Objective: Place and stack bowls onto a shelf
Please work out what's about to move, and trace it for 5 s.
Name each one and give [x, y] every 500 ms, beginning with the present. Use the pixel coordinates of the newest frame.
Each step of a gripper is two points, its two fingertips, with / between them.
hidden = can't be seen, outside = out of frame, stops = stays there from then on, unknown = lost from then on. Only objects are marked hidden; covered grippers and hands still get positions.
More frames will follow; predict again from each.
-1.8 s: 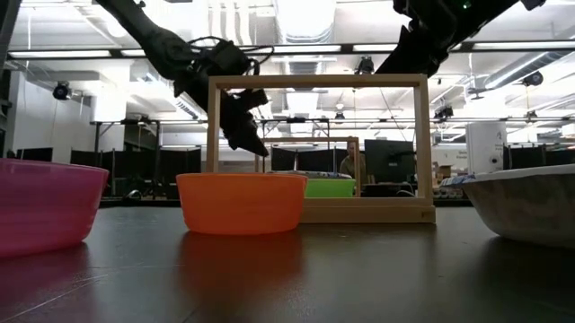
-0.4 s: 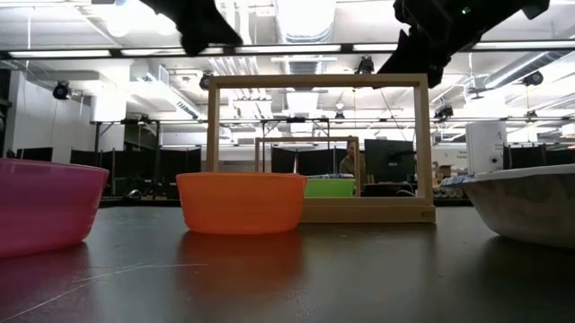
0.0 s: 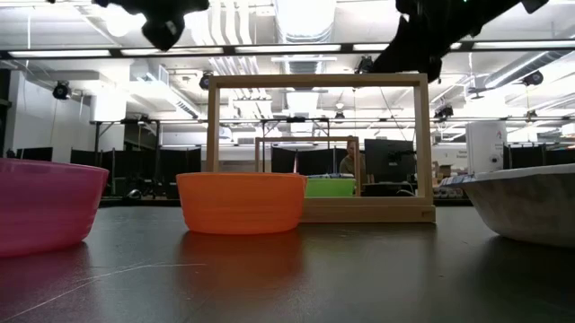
blue plastic bowl: hidden hidden hidden hidden hidden hidden hidden hidden [435, 87] [364, 89] [329, 126]
left gripper: [199, 10]/[208, 5] [199, 25]/[204, 19] stops
right gripper: [367, 73]/[372, 76] [377, 31]/[383, 38] [422, 0]/[436, 0] outside [573, 121]/[573, 126] [573, 160]/[573, 164] [573, 180]/[573, 184] [510, 133]/[512, 135] [411, 65]/[415, 67] [345, 64]/[349, 66] [308, 103]/[313, 106]

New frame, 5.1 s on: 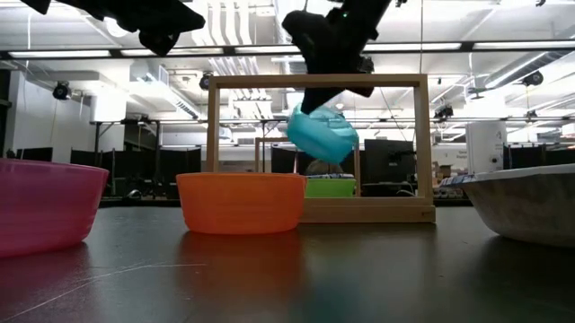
blue plastic bowl: [323, 134] [318, 159] [314, 185] stops
patterned paper bowl: [541, 204] [541, 204] [541, 204] [541, 204] [541, 204] [541, 204] [541, 204] [541, 204] [541, 204] [551, 189] hidden
left gripper: [199, 26]/[205, 21] [199, 26]/[205, 21] [199, 27]/[205, 22] [199, 27]/[205, 21] [195, 21]/[202, 16] [176, 2]/[192, 0] [183, 0]/[200, 0] [189, 0]/[206, 0] [196, 0]/[211, 0] [197, 0]/[212, 0] [201, 0]/[215, 0]
right gripper: [301, 110]/[305, 114] [298, 110]/[305, 116] [295, 110]/[305, 118] [304, 66]/[313, 72] [347, 15]/[352, 24] [410, 40]/[413, 41] [513, 115]/[505, 85] [541, 155]/[530, 132] [550, 187]/[537, 179] [559, 169]/[553, 166] outside

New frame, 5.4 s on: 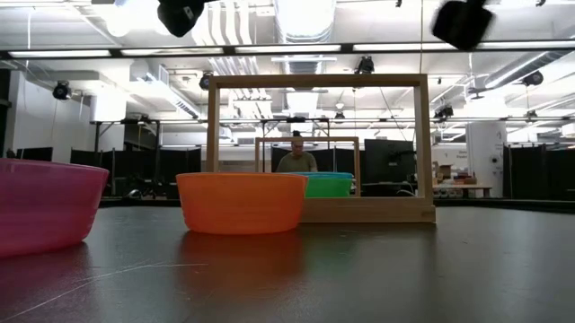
patterned paper bowl: hidden [352, 3] [320, 72] [312, 140] [312, 165] [312, 178] stops
left gripper: [205, 0]/[217, 0] [216, 4]/[225, 1] [214, 20]/[220, 13] [214, 23]/[219, 16] [213, 24]/[219, 18] [212, 26]/[218, 19] [212, 27]/[218, 21] [182, 40]/[195, 37] [160, 57]/[173, 39] [162, 129]/[181, 119] [189, 170]/[211, 158]
right gripper: outside [382, 0]/[386, 0] [348, 66]/[352, 68] [334, 129]/[338, 131] [332, 131]/[337, 134] [332, 118]/[340, 123] [332, 58]/[338, 66] [373, 15]/[377, 21] [399, 23]/[402, 30] [403, 15]/[407, 22] [403, 15]/[407, 22]

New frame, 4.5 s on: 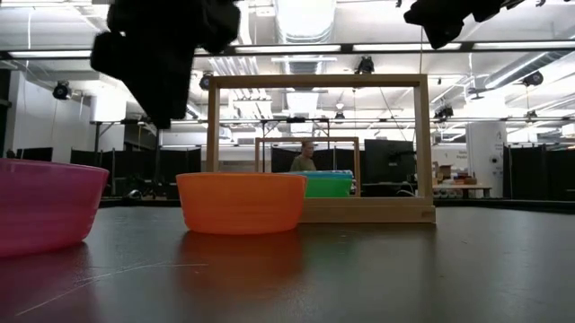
orange plastic bowl: [242, 203] [242, 203] [252, 203] [279, 203] [279, 203] [313, 203] [313, 203] [313, 203] [277, 199] [246, 204] [237, 204]
blue plastic bowl: [314, 185] [314, 185] [315, 185] [319, 185] [319, 185] hidden hidden hidden [327, 185] stops
green plastic bowl: [314, 190] [314, 190] [316, 190] [320, 190] [320, 190] hidden hidden hidden [327, 190] stops
wooden shelf: [319, 151] [319, 151] [322, 151] [328, 151] [328, 151] [331, 151] [331, 151] [331, 151] [340, 151] stops
left gripper: [162, 129]/[181, 119] [189, 170]/[211, 158] [194, 181]/[211, 172] [178, 196]/[192, 185] [184, 172]/[211, 169] [198, 178]/[222, 167] [237, 165]/[263, 153] [235, 168]/[262, 154] [224, 183]/[247, 174] [202, 184]/[224, 177] [179, 174]/[201, 160]

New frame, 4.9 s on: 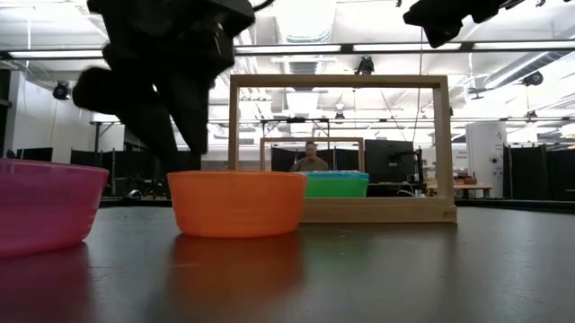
orange plastic bowl: [237, 204] [238, 204] [223, 204] [261, 41] [289, 34] [304, 105] [313, 140] [322, 164] [327, 179] stops
left gripper: [178, 170]/[201, 155] [181, 188]/[199, 177] [182, 190]/[192, 185] [216, 38]/[222, 37] [262, 32]/[267, 29] [286, 96]/[291, 93] [297, 127]/[301, 124] [297, 130]/[305, 127] [287, 123]/[297, 118] [231, 92]/[240, 87] [146, 57]/[153, 53]

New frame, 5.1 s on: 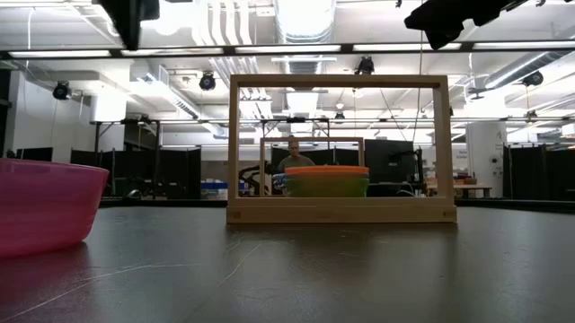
pink plastic bowl: [31, 207] [31, 207] [31, 207] [31, 155] [194, 1] [262, 48] [299, 104] [312, 123] [324, 163] [327, 174] [327, 175]
left gripper: [130, 51]/[137, 48] [56, 106]/[88, 118] [38, 196]/[56, 193] [50, 128]/[59, 127] outside [243, 43]/[248, 40] [281, 97]/[286, 94] [294, 116]/[299, 113] [294, 121]/[304, 116] [287, 89]/[297, 86] [232, 31]/[244, 28]
right gripper: [404, 22]/[408, 29] [404, 22]/[408, 29] [404, 22]/[408, 29] [404, 22]/[408, 29] [404, 22]/[408, 29] [403, 19]/[407, 26] [403, 19]/[407, 26] [403, 20]/[407, 27] [404, 20]/[408, 28] [408, 27]/[412, 34] [426, 16]/[429, 23]

